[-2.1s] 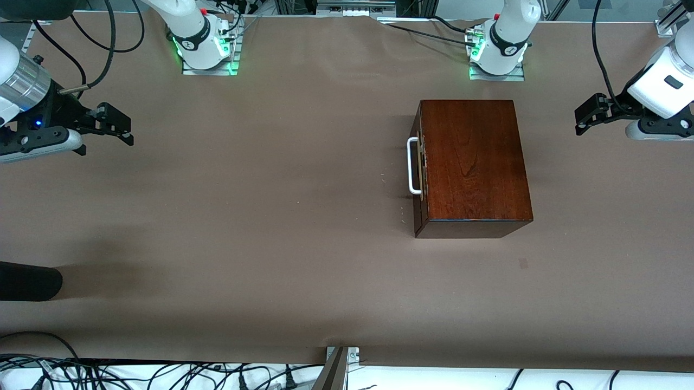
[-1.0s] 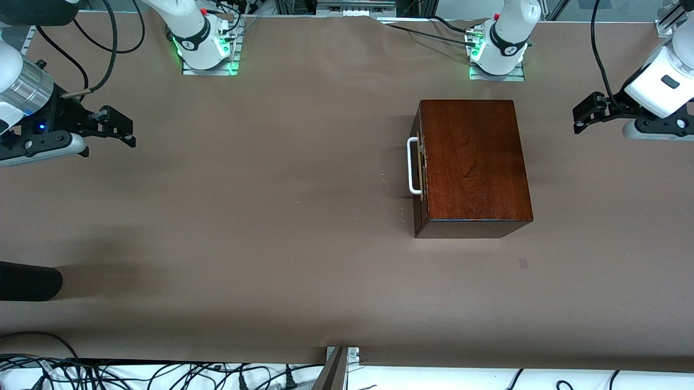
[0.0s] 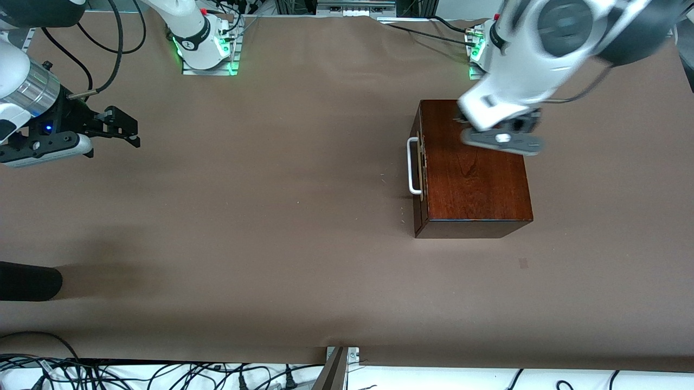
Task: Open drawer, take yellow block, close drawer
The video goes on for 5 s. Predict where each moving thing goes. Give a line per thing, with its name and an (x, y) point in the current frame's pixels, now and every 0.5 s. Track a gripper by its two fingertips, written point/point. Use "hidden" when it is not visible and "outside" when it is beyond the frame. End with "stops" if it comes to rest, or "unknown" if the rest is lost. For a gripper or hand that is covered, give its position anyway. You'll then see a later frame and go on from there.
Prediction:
wooden drawer with white handle: (464, 167) (464, 167) (464, 167) (464, 167) (462, 167) (446, 167) (426, 167) stops
robot's left gripper: (459, 124)/(500, 131) (388, 149)/(423, 153) (383, 156)/(414, 159) (384, 160)/(413, 162) (383, 164)/(413, 165) (364, 165)/(393, 165) (340, 170)/(370, 169) (339, 166)/(371, 166) (424, 157)/(464, 158) (531, 141)/(577, 148) (589, 141)/(634, 145)
robot's right gripper: (94, 153)/(137, 144) (95, 153)/(138, 144) (93, 154)/(136, 145) (94, 152)/(136, 143) (94, 152)/(136, 143) (93, 152)/(136, 143) (90, 154)/(132, 147) (90, 155)/(132, 148) (100, 156)/(141, 148) (186, 139)/(221, 120) (302, 114)/(325, 85)

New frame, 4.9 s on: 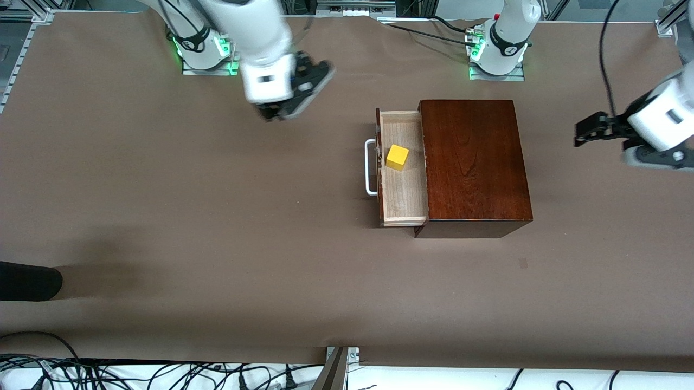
yellow block: (397, 157) (397, 157) (397, 157) (397, 157) (397, 156) (399, 147) (401, 139) (335, 163) (244, 199) (192, 207) (192, 204)
robot's left gripper: (577, 141)/(622, 146) (600, 145)/(646, 149) (596, 147)/(642, 151) (591, 146)/(637, 151) (590, 145)/(636, 150) (591, 145)/(637, 150) (590, 145)/(636, 150) (569, 130)/(613, 138) (481, 107)/(515, 131) (382, 100)/(401, 131) (353, 121)/(363, 153)
robot's right gripper: (280, 117)/(306, 89) (366, 120)/(380, 91) (397, 140)/(404, 114) (394, 155)/(400, 130) (395, 166)/(401, 140) (397, 165)/(400, 149) (401, 150)/(406, 134) (345, 179)/(357, 162) (228, 217)/(248, 203) (175, 210)/(195, 203) (182, 209)/(199, 206)

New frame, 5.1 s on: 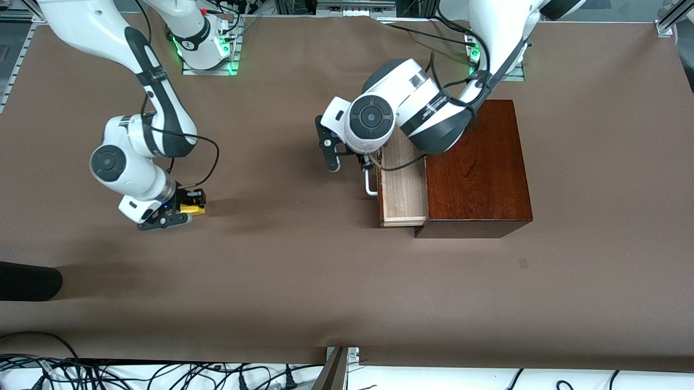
wooden drawer with white handle: (423, 167) (423, 167) (430, 167) (439, 167) (451, 167) (462, 167) stops
robot's left gripper: (354, 126)/(363, 158) (360, 151)/(356, 180) (373, 150)/(371, 179) (383, 152)/(383, 181) (406, 159)/(408, 189) (407, 159)/(413, 192) (491, 148)/(520, 181) (575, 176)/(619, 205) (602, 142)/(653, 152) (592, 129)/(640, 135) (584, 124)/(630, 125)
robot's right gripper: (183, 208)/(200, 205) (190, 203)/(207, 202) (185, 204)/(208, 203) (153, 201)/(186, 198) (113, 169)/(153, 162) (96, 141)/(138, 133) (95, 143)/(137, 135) (92, 145)/(135, 137) stops

